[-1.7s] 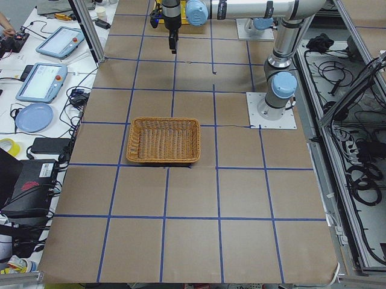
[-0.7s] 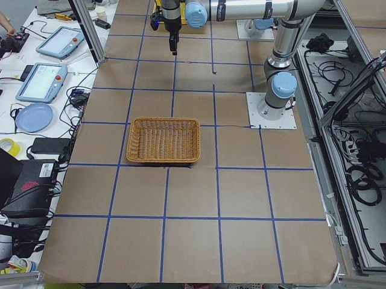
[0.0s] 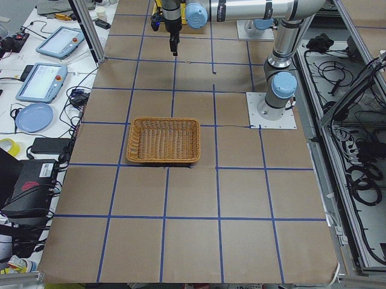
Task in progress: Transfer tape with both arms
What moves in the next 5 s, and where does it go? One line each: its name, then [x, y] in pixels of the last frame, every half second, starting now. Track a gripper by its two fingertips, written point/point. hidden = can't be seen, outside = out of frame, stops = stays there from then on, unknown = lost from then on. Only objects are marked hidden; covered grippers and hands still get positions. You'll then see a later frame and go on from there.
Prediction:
robot's right gripper: outside outside outside outside outside outside outside outside [174, 7]/[177, 0] [176, 13]/[181, 6] [178, 15]/[182, 9]

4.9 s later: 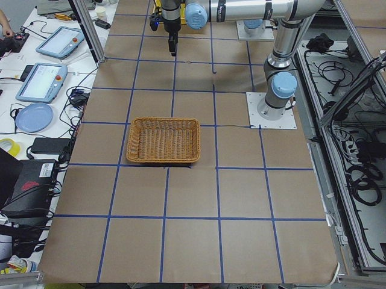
yellow tape roll: hidden hidden hidden hidden hidden [183, 54] [190, 65] stops
robot's left gripper: [174, 56]/[176, 43] [174, 55]/[176, 43] [174, 55]/[176, 43] [174, 56]/[176, 43] [174, 56]/[176, 44] [174, 57]/[176, 45] [174, 58]/[176, 45] [175, 58]/[177, 46] [182, 55]/[183, 43] [188, 62]/[189, 50] [187, 70]/[187, 58]
robot's right gripper: [177, 15]/[182, 9] [179, 11]/[180, 9] outside [166, 9]/[168, 7] [171, 40]/[173, 38] [182, 61]/[184, 59] [185, 66]/[190, 63] [171, 48]/[181, 42] [166, 23]/[173, 16] [167, 9]/[172, 2] [168, 3]/outside

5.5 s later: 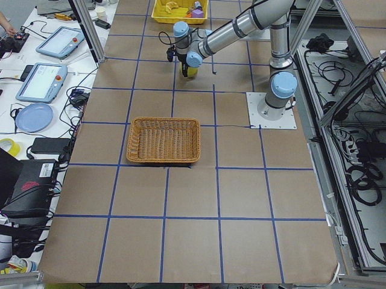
yellow tape roll: [189, 68] [183, 68] [176, 69] [172, 88] [169, 112] [168, 125] [166, 138] stops
robot's left gripper: [187, 76]/[187, 65] [187, 74]/[188, 71] [179, 76]/[179, 74] [168, 91]/[169, 88] [163, 128]/[165, 125] [161, 146]/[163, 143] [159, 147]/[164, 138] [154, 119]/[160, 106] [165, 76]/[167, 64] [178, 49]/[177, 37] [181, 45]/[181, 32]

